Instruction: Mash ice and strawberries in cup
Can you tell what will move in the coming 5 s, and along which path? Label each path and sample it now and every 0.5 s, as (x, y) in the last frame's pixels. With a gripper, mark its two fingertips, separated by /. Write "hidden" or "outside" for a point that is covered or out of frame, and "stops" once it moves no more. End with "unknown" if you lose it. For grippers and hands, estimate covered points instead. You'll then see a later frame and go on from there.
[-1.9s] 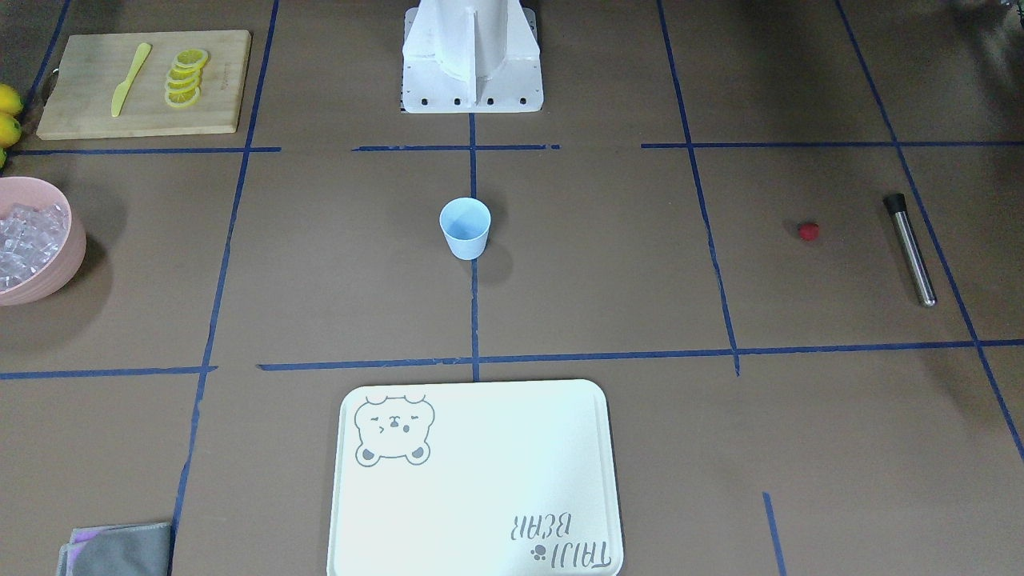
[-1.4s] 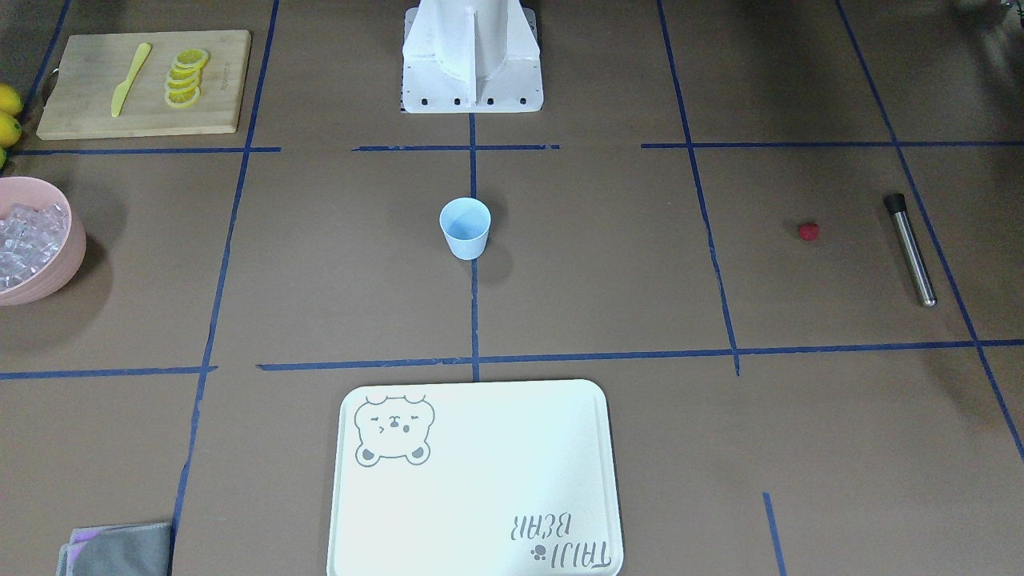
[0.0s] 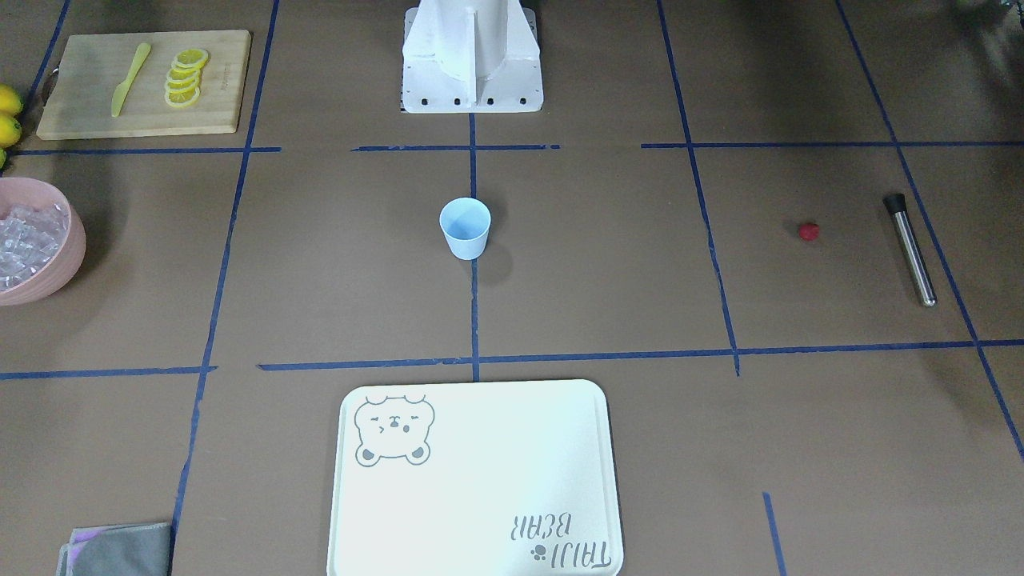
clear ice cube: (16, 256) (16, 256) (16, 256) (16, 256) (16, 256) (28, 253) (71, 243) (114, 233) (179, 221) (320, 202) (402, 203)
robot's right gripper: outside (26, 235)/outside (35, 239)/outside (36, 240)/outside (35, 242)/(1, 263) (28, 247)/(10, 259) (9, 246)/outside (56, 231)/(31, 238) (222, 223)/(200, 228) (386, 199)/(365, 201) (472, 210)/(452, 209)

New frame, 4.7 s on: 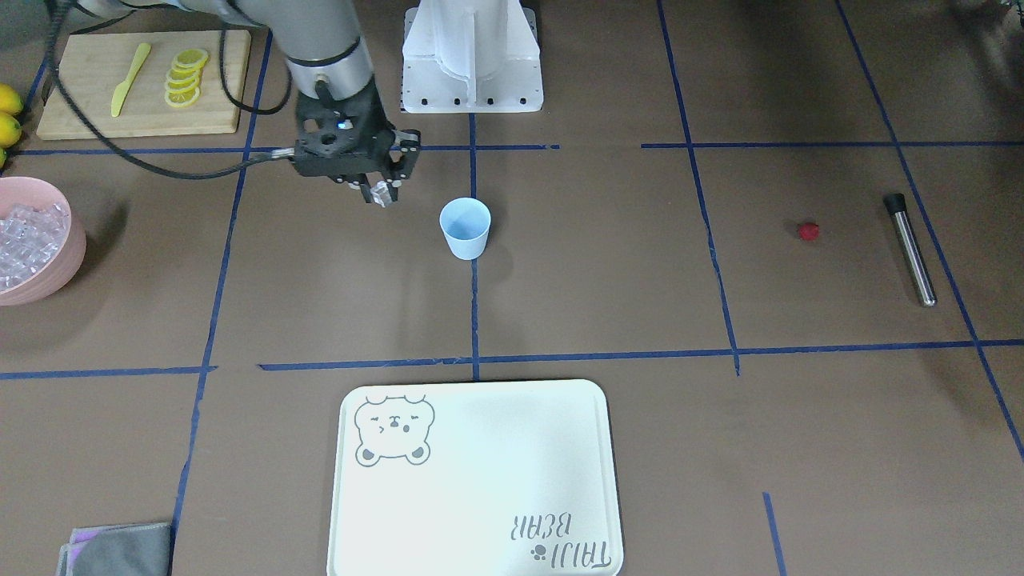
clear ice cube: (381, 194) (418, 210) (456, 227) hidden hidden hidden hidden hidden hidden hidden hidden
robot's right gripper: (436, 205)/(416, 206) (476, 210)/(457, 209) (476, 212)/(449, 211) (491, 210)/(432, 211) (407, 238)/(344, 243) (227, 246)/(157, 258) (86, 229)/(16, 242) (15, 223)/outside outside outside (15, 254)/outside

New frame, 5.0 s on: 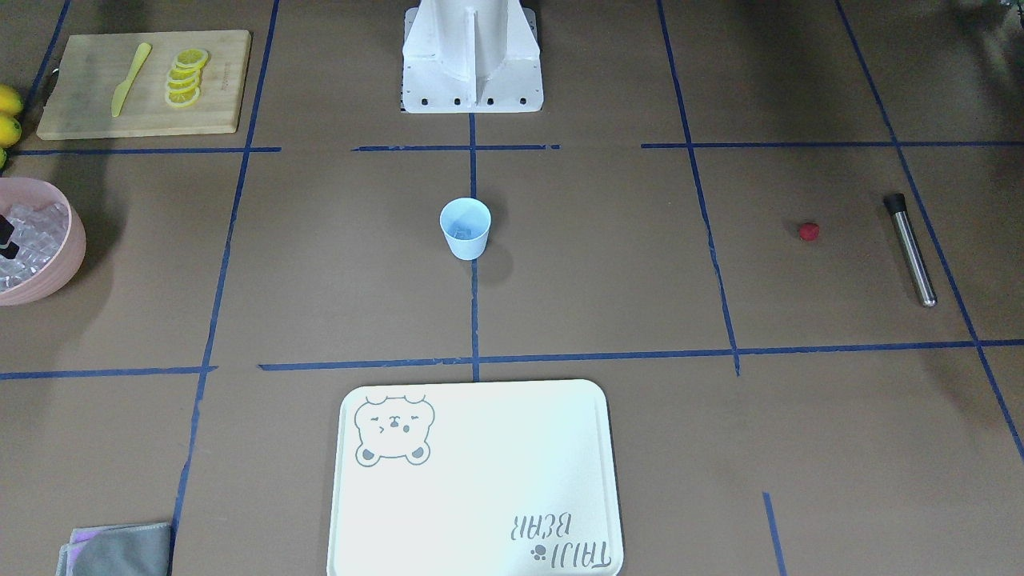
clear ice cube: hidden hidden hidden hidden (43, 256) (157, 250) (346, 238) (459, 218) (464, 216) (464, 227) (464, 232)
robot's right gripper: (15, 254)/outside (12, 251)/outside (1, 248)/outside outside (56, 250)/(38, 253) (194, 255)/(177, 259) (365, 227)/(349, 230) (466, 215)/(451, 215) (472, 212)/(458, 212) (488, 208)/(442, 209) (484, 217)/(426, 218)

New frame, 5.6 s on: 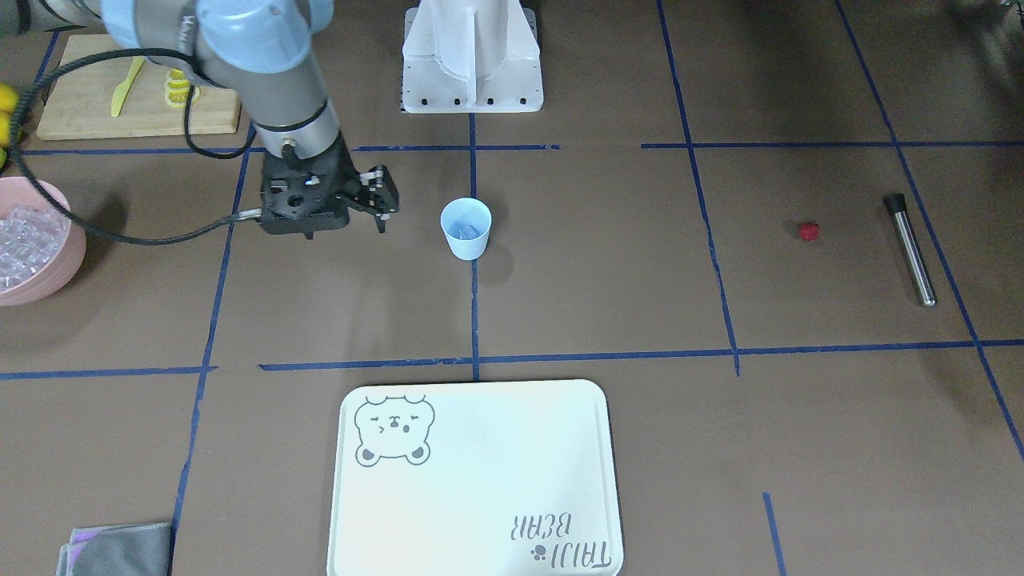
robot's right gripper: (385, 230)/(320, 235) (213, 231)/(141, 247) (55, 205)/outside (9, 192)/outside (6, 210)/outside (25, 214)/outside (38, 216)/outside (38, 219)/outside (28, 224)/(8, 232) (13, 225)/outside outside

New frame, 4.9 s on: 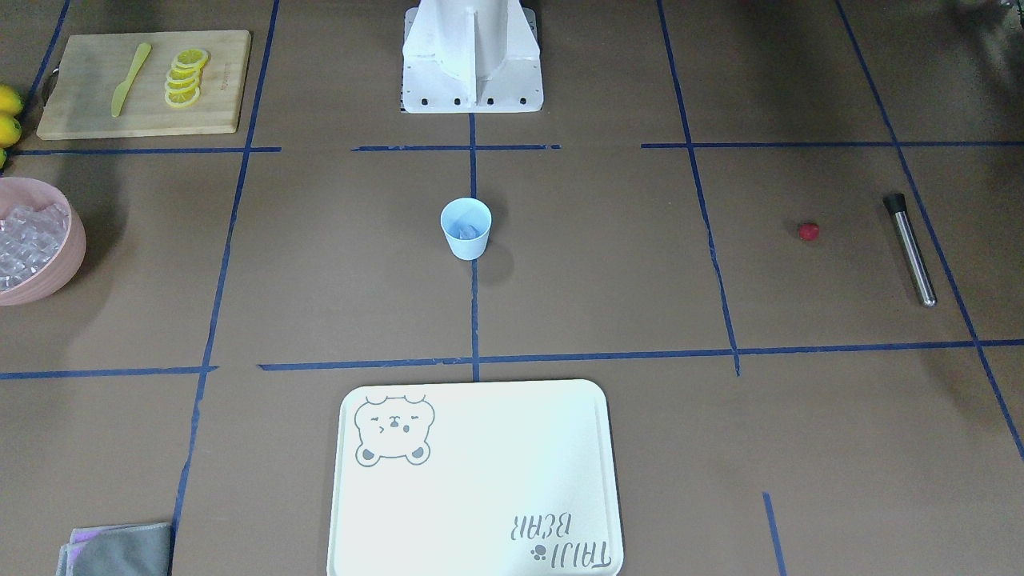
clear ice cube: hidden hidden hidden (220, 248) (382, 225) (461, 212) (468, 219) (467, 232) stops
robot's left gripper: outside outside outside outside outside outside outside outside outside/(1019, 187) outside/(1013, 193) outside/(1015, 198)
robot's right gripper: outside (35, 259)/(12, 263) (134, 258)/(112, 260) (286, 238)/(265, 239) (419, 226)/(399, 224) (478, 213)/(459, 211) (483, 214)/(454, 211) (493, 217)/(434, 212) (405, 272)/(339, 270) (191, 304)/(114, 318) outside

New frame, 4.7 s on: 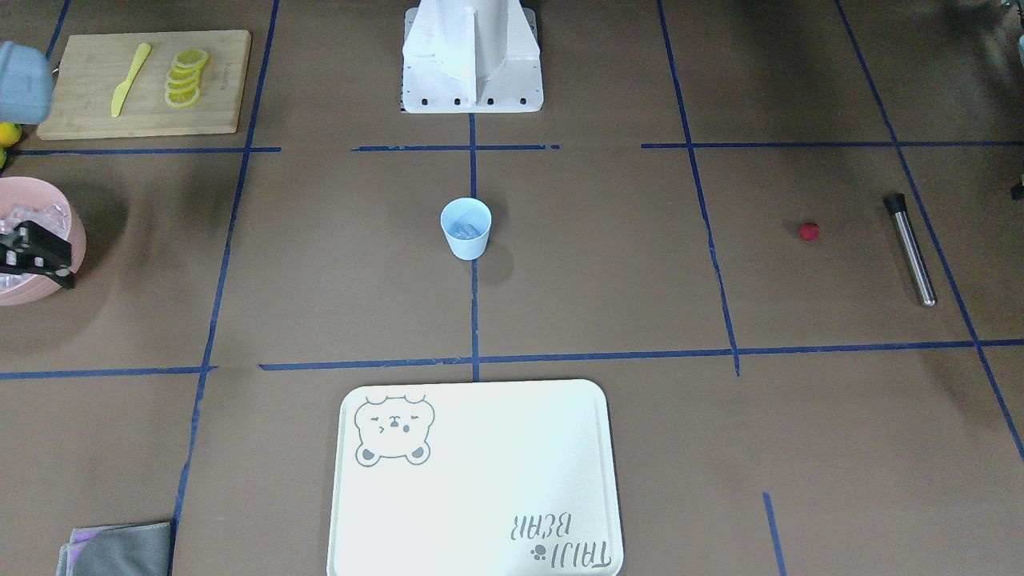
robot's left gripper: outside/(1014, 196) outside/(1017, 203) outside/(1020, 212) outside/(1014, 216) (965, 237)/(908, 223) (886, 246)/(834, 237) (854, 249)/(804, 242) (838, 245)/(792, 238) (827, 240)/(791, 235) (814, 240)/(796, 237) (797, 245)/(781, 242)
robot's right gripper: (79, 286)/outside outside outside stops

